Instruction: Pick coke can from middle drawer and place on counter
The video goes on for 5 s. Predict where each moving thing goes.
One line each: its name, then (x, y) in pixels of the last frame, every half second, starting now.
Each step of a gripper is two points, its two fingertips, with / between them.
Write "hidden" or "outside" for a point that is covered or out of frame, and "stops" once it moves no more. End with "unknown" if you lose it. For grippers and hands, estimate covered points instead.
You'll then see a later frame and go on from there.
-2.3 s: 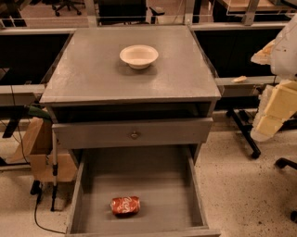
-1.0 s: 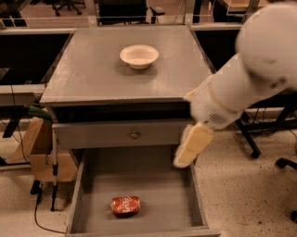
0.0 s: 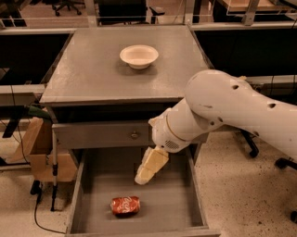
red coke can: (125, 206) (125, 206) (125, 206) (125, 206) (125, 206) (125, 206) (125, 206) (125, 205) (127, 204) (131, 204) (134, 204)
robot gripper with yellow fingers: (139, 182)/(149, 122) (128, 193)/(140, 139) (119, 204)/(132, 155) (113, 212)/(126, 165) (115, 215)/(125, 168) (116, 220)/(123, 175) (116, 225)/(121, 182) (117, 221)/(121, 189) (119, 219)/(124, 192) (123, 217)/(127, 193) (126, 216)/(129, 193)

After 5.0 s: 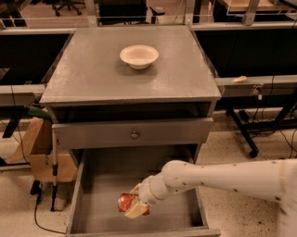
red coke can: (134, 204) (144, 180) (150, 153) (152, 147) (165, 127) (178, 108) (192, 93) (196, 84) (197, 79) (198, 70) (194, 66)
robot gripper with yellow fingers: (126, 216)/(129, 193) (134, 191)/(137, 169) (139, 165)/(142, 142) (142, 159)/(144, 136) (155, 137)/(158, 117) (168, 116)/(171, 98) (180, 99)/(182, 83) (184, 90)/(188, 75) (185, 86)/(189, 69) (185, 76)/(190, 61) (182, 71)/(188, 57)

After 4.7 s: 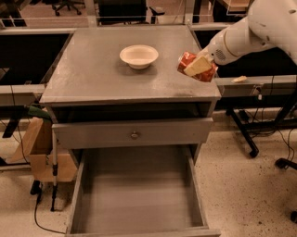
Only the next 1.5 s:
red coke can: (198, 67) (192, 65) (190, 64) (190, 63)
robot gripper with yellow fingers: (185, 72)/(191, 58) (181, 70)/(187, 56) (179, 68)/(185, 55) (179, 67)/(185, 55)

